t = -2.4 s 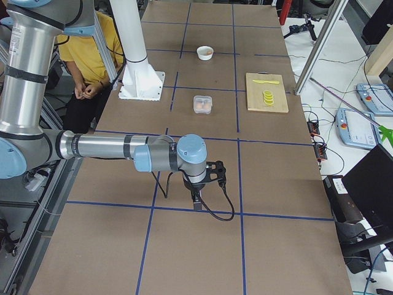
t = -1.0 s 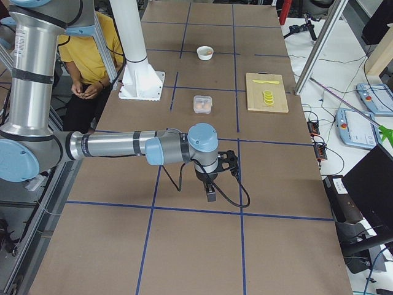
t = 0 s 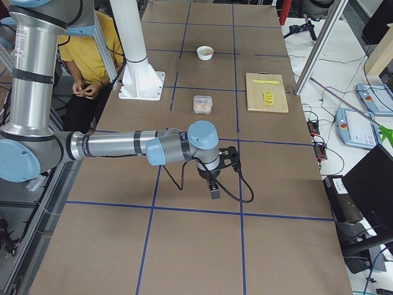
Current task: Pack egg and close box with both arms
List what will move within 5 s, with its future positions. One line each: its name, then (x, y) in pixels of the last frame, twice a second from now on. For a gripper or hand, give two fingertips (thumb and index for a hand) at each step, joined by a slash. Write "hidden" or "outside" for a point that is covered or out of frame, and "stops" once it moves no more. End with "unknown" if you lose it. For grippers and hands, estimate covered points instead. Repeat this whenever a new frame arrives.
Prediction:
human hand on the right: (85, 90)/(82, 94) (86, 88)/(83, 92) (86, 85)/(84, 90) (85, 85)/(83, 89) (85, 86)/(83, 90) (89, 88)/(88, 92) (94, 90)/(92, 94) (96, 90)/(94, 94) (98, 90)/(97, 94) (100, 91)/(99, 95) (96, 86)/(95, 91)
robot's left gripper: outside/(227, 4) (229, 19)/(219, 21) (219, 39)/(210, 41) (215, 47)/(206, 48) (212, 51)/(204, 52) (211, 52)/(203, 53) (211, 53)/(203, 54) (210, 54)/(203, 55) (209, 56)/(202, 57) stops

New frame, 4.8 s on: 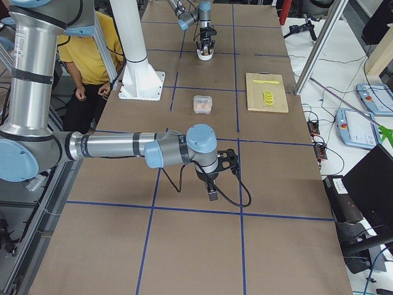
brown egg: (206, 53) (207, 51) (212, 46) (210, 55) (207, 69) (203, 83) (202, 91) (202, 95) (202, 100) stops
human hand on the left: (85, 95)/(85, 100) (90, 89)/(92, 94) (89, 88)/(91, 91) (89, 87)/(91, 90) (89, 86)/(90, 89) (88, 85)/(90, 88) (88, 82)/(90, 86) (87, 80)/(89, 84) (87, 77)/(89, 82) (87, 71)/(91, 76) (88, 64)/(93, 69)
human hand on the right: (100, 91)/(101, 95) (91, 82)/(90, 86) (93, 85)/(92, 89) (93, 87)/(93, 91) (93, 87)/(92, 92) (92, 88)/(92, 94) (91, 86)/(90, 91) (90, 81)/(88, 86) (88, 77)/(85, 82) (87, 68)/(83, 72) (87, 59)/(82, 62)
robot's left gripper: (208, 57)/(202, 57) (208, 54)/(202, 55) (214, 46)/(208, 47) (219, 49)/(212, 50) (214, 63)/(207, 64) (205, 83)/(198, 84) (205, 93)/(198, 95) (205, 95)/(198, 96) (207, 94)/(197, 96) (208, 92)/(195, 95) (215, 88)/(202, 91)

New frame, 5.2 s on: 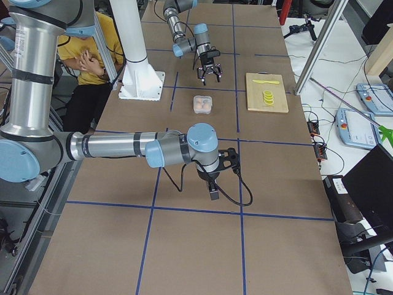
human hand on the left: (88, 61)/(93, 66) (86, 68)/(89, 73) (84, 75)/(85, 80) (83, 83)/(83, 88) (85, 94)/(83, 99) (88, 96)/(87, 101) stops
human hand on the right: (87, 55)/(81, 58) (86, 65)/(82, 68) (85, 74)/(83, 79) (86, 83)/(84, 89) (89, 91)/(87, 97) (93, 94)/(90, 100) outside outside outside outside outside
robot's left gripper: (218, 83)/(205, 87) (229, 57)/(218, 61) (249, 16)/(240, 23) outside/(240, 4) outside outside outside stops
robot's right gripper: (209, 175)/(214, 196) (209, 177)/(213, 197) (208, 178)/(212, 199) (207, 178)/(211, 199) (207, 178)/(211, 199) (207, 176)/(211, 196) (209, 164)/(210, 174) (206, 141)/(206, 141) (207, 113)/(207, 113) (205, 98)/(205, 98) (209, 104)/(209, 104)

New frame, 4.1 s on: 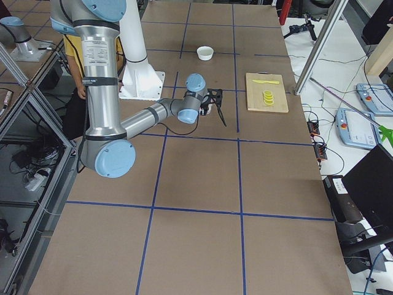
human hand on the left: (85, 93)/(86, 98) (87, 93)/(87, 99) (88, 93)/(88, 99) (88, 93)/(88, 99) (86, 93)/(85, 99) (87, 91)/(87, 96) (91, 87)/(93, 92) stops
robot's right gripper: (206, 110)/(206, 110) (205, 97)/(205, 97) (210, 106)/(210, 106) (218, 122)/(218, 125) (220, 145)/(222, 160) (205, 177)/(208, 195) (193, 184)/(193, 205) stops

